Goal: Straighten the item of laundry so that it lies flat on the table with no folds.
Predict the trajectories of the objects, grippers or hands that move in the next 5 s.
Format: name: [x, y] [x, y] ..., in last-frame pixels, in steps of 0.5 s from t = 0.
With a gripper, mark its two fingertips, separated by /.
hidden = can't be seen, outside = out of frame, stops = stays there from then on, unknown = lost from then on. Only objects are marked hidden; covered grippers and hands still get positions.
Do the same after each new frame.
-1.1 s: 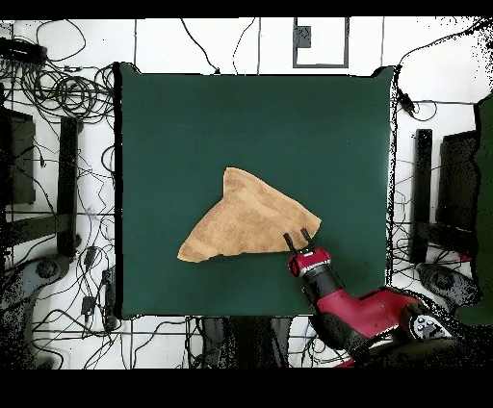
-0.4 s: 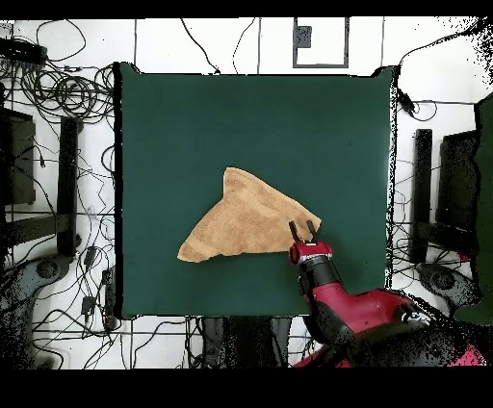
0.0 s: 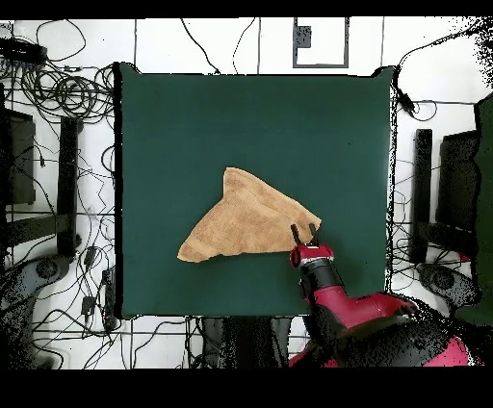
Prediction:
red and black robot gripper: [293, 225]/[311, 223] [315, 226]/[335, 229] [318, 227]/[338, 229] [296, 240]/[316, 238] [285, 245]/[302, 239] [288, 242]/[304, 237] [294, 237]/[311, 235] [295, 236]/[312, 235] [290, 242]/[307, 239] [290, 248]/[308, 243] [294, 251]/[312, 244]

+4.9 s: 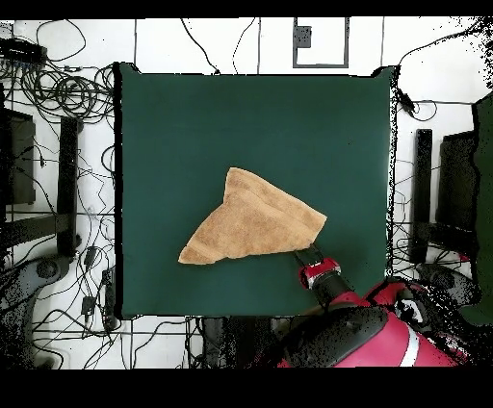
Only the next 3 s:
red and black robot gripper: [294, 251]/[312, 245] [293, 249]/[311, 242] [293, 248]/[311, 241] [293, 247]/[311, 240] [290, 246]/[307, 239] [285, 245]/[301, 238] [282, 244]/[299, 238]

